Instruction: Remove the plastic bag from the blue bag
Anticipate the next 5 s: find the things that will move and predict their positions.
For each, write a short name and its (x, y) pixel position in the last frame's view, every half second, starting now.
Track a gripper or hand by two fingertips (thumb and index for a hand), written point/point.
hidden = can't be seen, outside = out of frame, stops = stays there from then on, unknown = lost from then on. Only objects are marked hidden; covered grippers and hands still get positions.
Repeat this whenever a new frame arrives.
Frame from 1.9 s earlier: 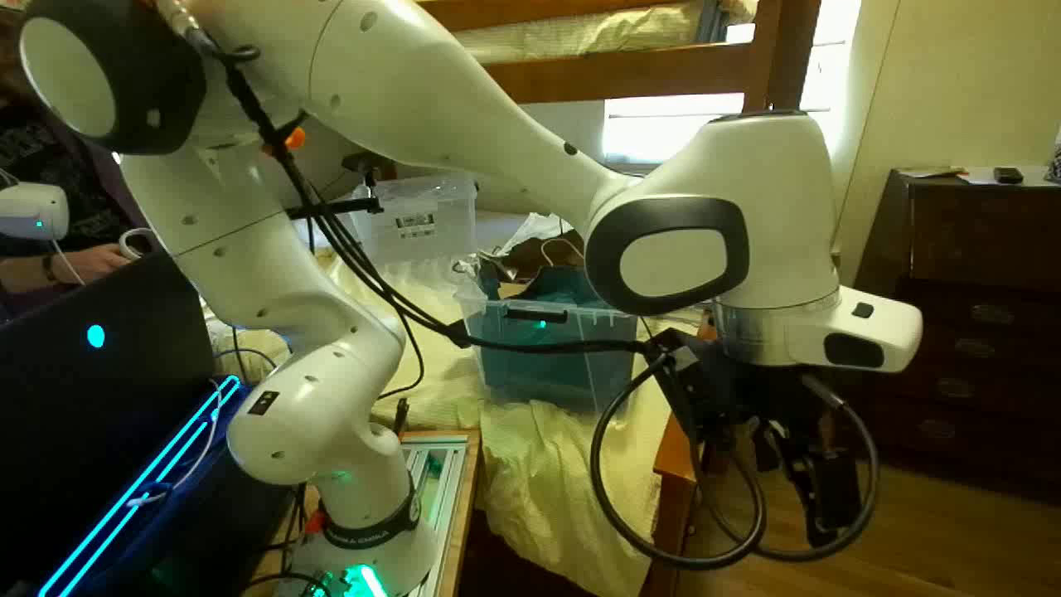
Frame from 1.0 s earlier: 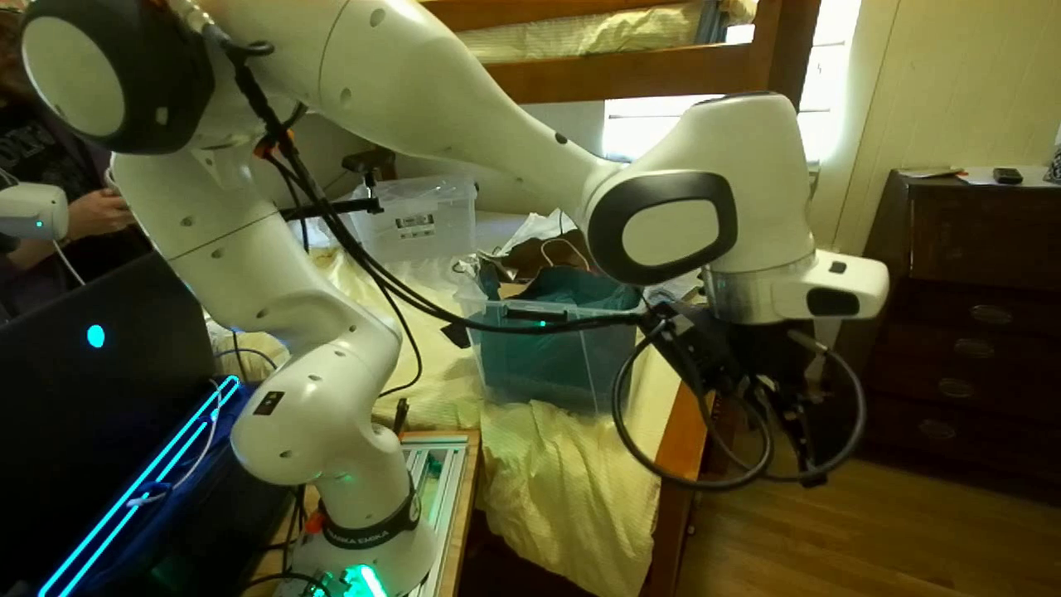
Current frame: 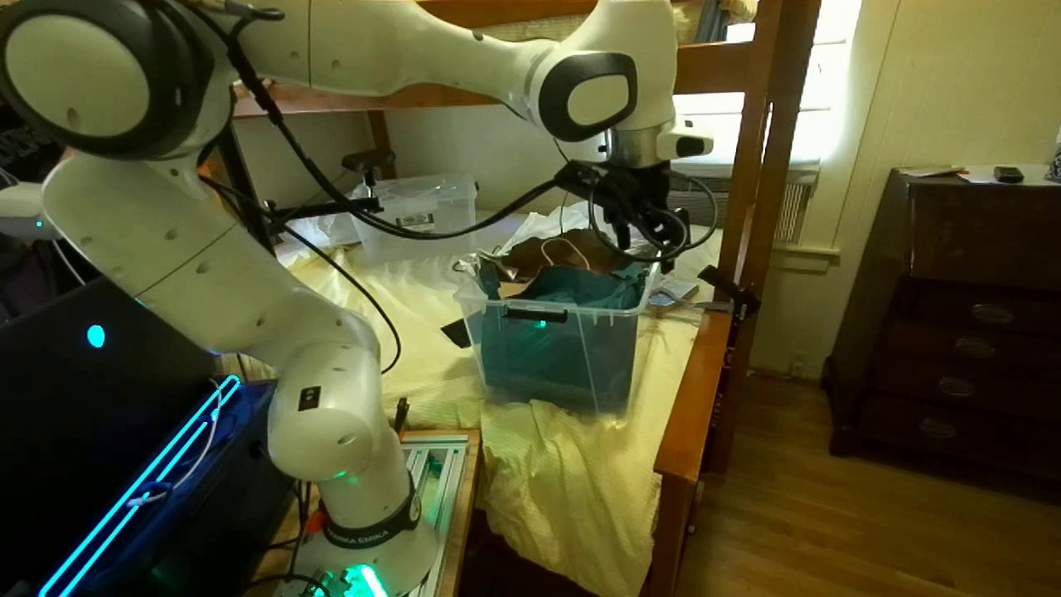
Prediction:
human hand on the left: outside outside (96, 245)/(108, 260) (88, 228)/(101, 240) (109, 221)/(119, 232) (126, 225)/(140, 249) (133, 237)/(143, 256) (139, 250)/(145, 263) (153, 247)/(160, 260) stops
gripper: (668, 271)/(628, 251) (630, 238)/(587, 221) (639, 223)/(593, 210) (630, 218)/(590, 204) (583, 221)/(558, 202) (580, 217)/(555, 198) (590, 215)/(570, 193) (583, 233)/(574, 207) (584, 255)/(576, 228) (598, 255)/(588, 230) (598, 252)/(589, 226)

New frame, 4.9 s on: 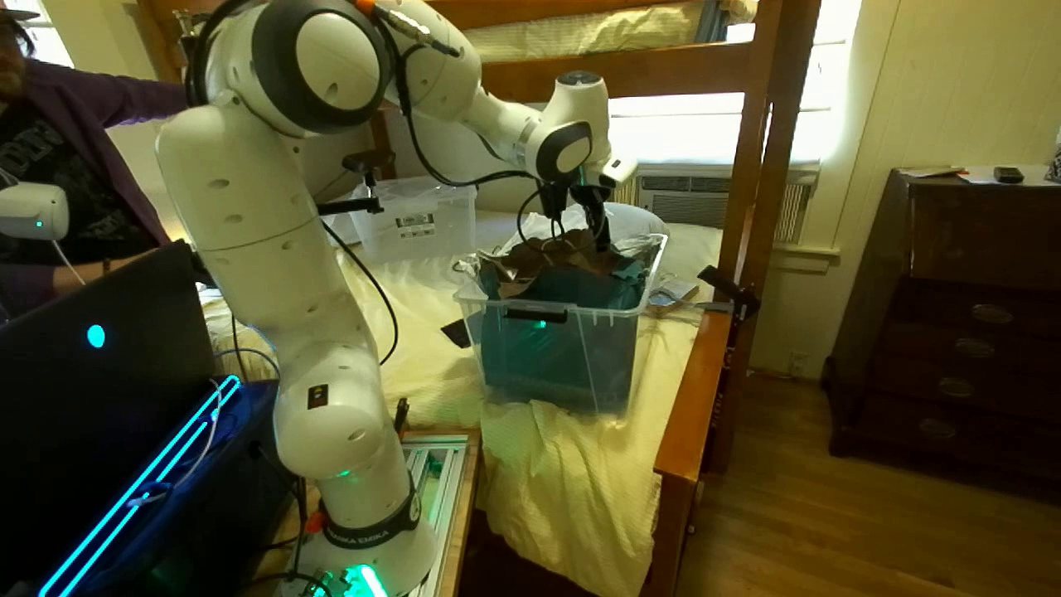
human hand on the left: (152, 250)/(161, 262) (161, 224)/(170, 240) (170, 197)/(179, 217) (176, 181)/(186, 204) (177, 191)/(184, 214) (178, 205)/(182, 227) (174, 213)/(178, 233) (161, 218)/(160, 239) (148, 223)/(142, 244) (135, 234)/(130, 253) (123, 251)/(125, 267)
gripper: (601, 250)/(592, 224) (589, 254)/(578, 228) (589, 253)/(577, 228) (589, 253)/(577, 228) (589, 253)/(577, 228) (588, 261)/(578, 235) (600, 266)/(591, 241) (614, 268)/(610, 256) (619, 276)/(613, 259) (613, 275)/(610, 261) (608, 277)/(605, 260)

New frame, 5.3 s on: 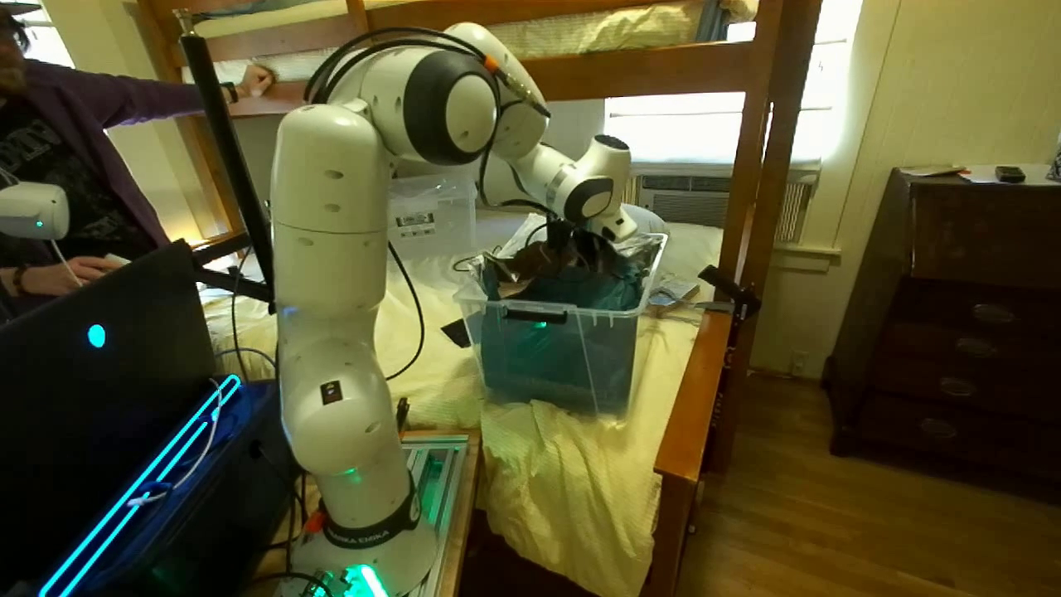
clear zip plastic bag with papers: hidden hidden hidden hidden hidden hidden hidden (573, 259) (587, 224) (586, 214) (587, 206)
human hand on the left: (116, 260)/(123, 274) (127, 246)/(126, 263) (139, 235)/(141, 254) (151, 244)/(148, 257) (161, 242)/(152, 255) (155, 214)/(150, 233) (118, 153)/(130, 184) (97, 123)/(117, 155) (90, 119)/(109, 151) (56, 102)/(77, 135) (25, 85)/(41, 111)
gripper: (581, 293)/(579, 272) (557, 295)/(555, 276) (554, 293)/(551, 271) (557, 291)/(555, 269) (560, 288)/(559, 275) (562, 277)/(562, 275) (563, 267)/(563, 266) (576, 228)/(576, 228) (585, 197)/(585, 196) (583, 189)/(583, 188) (586, 183)/(585, 183)

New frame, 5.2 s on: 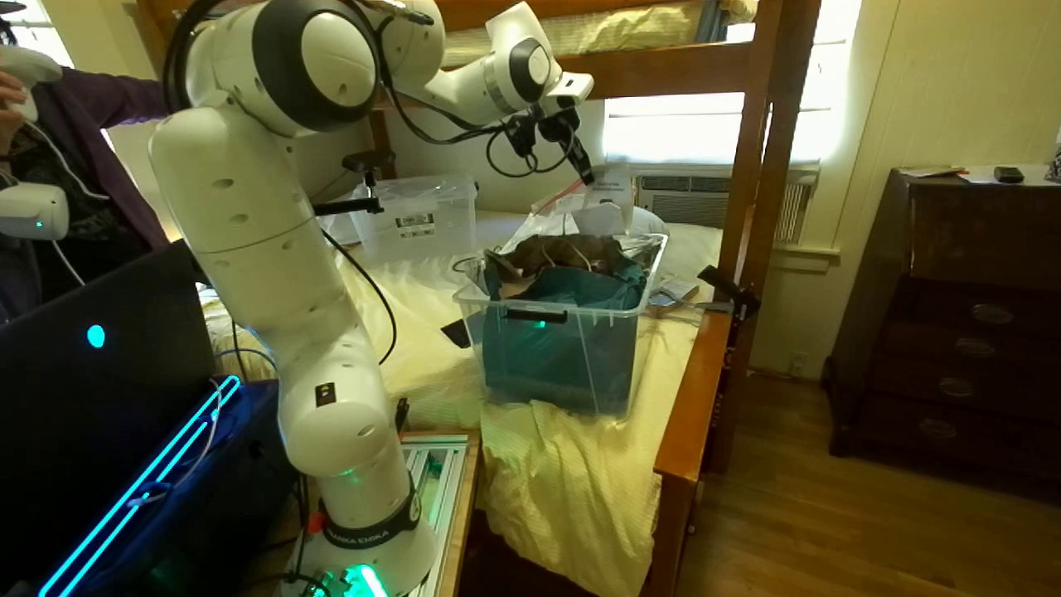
clear zip plastic bag with papers: (589, 204) (598, 193) (595, 190) (590, 188) (585, 188) (577, 200) (575, 212) (573, 225) stops
gripper: (590, 181)/(589, 180) (601, 172)/(600, 172) (601, 170)/(601, 169) (600, 162)/(599, 162) (578, 170)/(578, 170) (568, 177)/(567, 177) (564, 184)/(562, 181) (559, 192)/(554, 179) (553, 195)/(553, 185) (531, 176)/(538, 172) (479, 101)/(489, 98)

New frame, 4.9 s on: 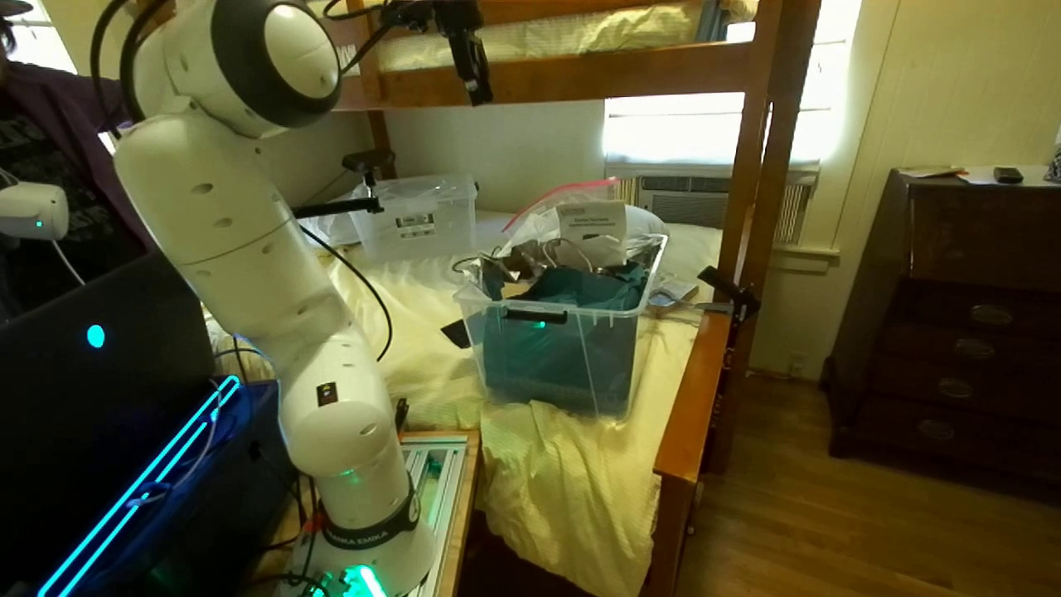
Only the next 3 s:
human hand on the left: outside (53, 161)/(106, 171) (123, 213)/(151, 230) (133, 219)/(157, 240) stops

